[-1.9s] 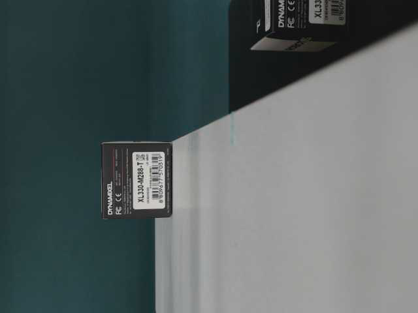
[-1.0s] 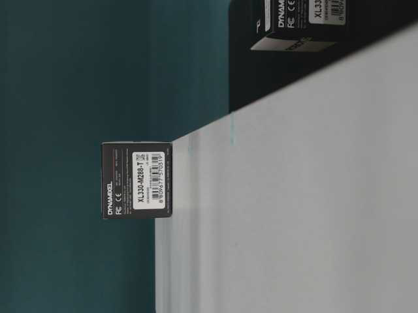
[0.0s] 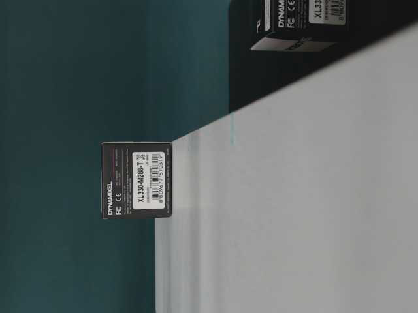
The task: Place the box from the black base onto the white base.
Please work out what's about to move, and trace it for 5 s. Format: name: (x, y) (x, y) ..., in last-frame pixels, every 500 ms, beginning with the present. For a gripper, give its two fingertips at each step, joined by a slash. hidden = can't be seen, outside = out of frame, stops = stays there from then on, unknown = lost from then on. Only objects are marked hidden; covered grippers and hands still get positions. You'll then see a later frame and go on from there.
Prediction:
black Dynamixel box: (299, 8) (299, 8) (299, 8) (299, 8) (298, 9) (269, 10) (158, 17) (96, 82) (103, 150) (126, 184) (140, 187)
black robot gripper: outside outside outside (336, 0)/(278, 23) (328, 3)/(285, 26) (293, 4)/(261, 28) (180, 10)/(170, 34) (123, 89)/(127, 100) (131, 160)/(131, 158) (153, 194)/(147, 185) (167, 197)/(158, 187)

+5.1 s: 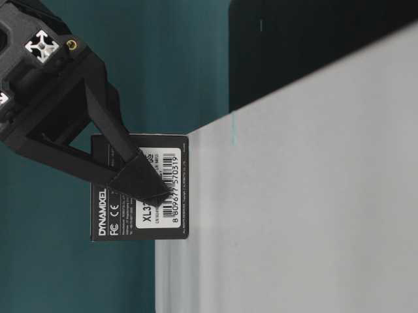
black robot gripper: (168, 197)/(158, 187) (171, 193)/(155, 183) (177, 192)/(151, 177) (93, 151)/(101, 145) outside outside outside outside outside outside outside

